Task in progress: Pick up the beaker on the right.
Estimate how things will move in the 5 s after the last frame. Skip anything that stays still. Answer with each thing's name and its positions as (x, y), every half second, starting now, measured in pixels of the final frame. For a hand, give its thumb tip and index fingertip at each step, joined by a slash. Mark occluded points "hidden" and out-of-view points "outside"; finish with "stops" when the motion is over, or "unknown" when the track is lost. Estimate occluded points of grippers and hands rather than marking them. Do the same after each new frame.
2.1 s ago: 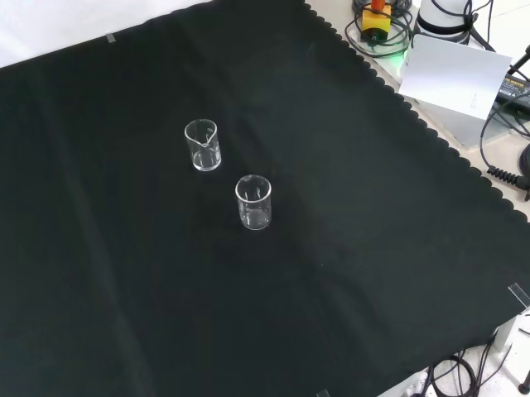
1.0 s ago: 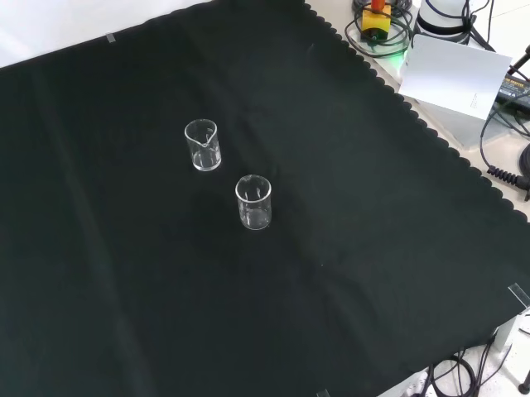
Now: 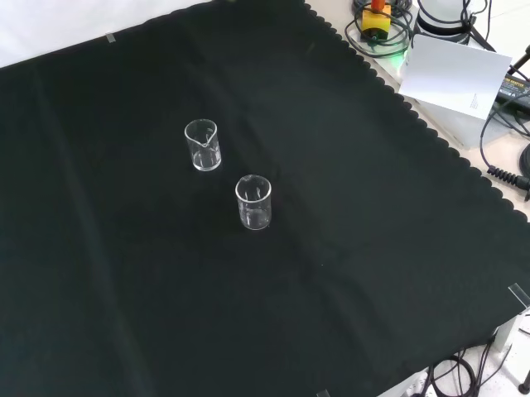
white and black robot hand: outside (205, 33)/(151, 21) (197, 45)/(145, 35) (200, 72)/(144, 65) (206, 86)/(146, 81) (214, 94)/(153, 93) (220, 102)/(159, 102) (222, 108)/(162, 110) (225, 116)/(165, 118) (227, 124)/(167, 126) (227, 129)/(168, 131)

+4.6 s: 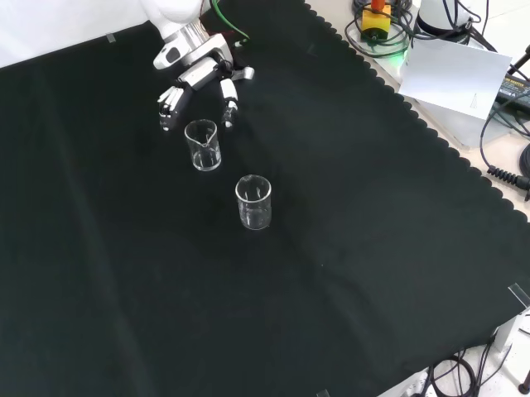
clear glass beaker: (203, 146) (203, 146) (203, 146) (203, 146) (203, 146) (203, 146) (203, 146) (203, 146) (205, 145) (204, 139) (202, 129)
white and black robot hand: (228, 126)/(167, 127) (227, 130)/(168, 132) (226, 134)/(168, 136) (224, 138)/(167, 139) (224, 140)/(167, 143) (225, 142)/(169, 147) (225, 144)/(171, 151) (224, 146)/(173, 152) (226, 146)/(184, 153) (224, 140)/(186, 146) (224, 131)/(182, 135)

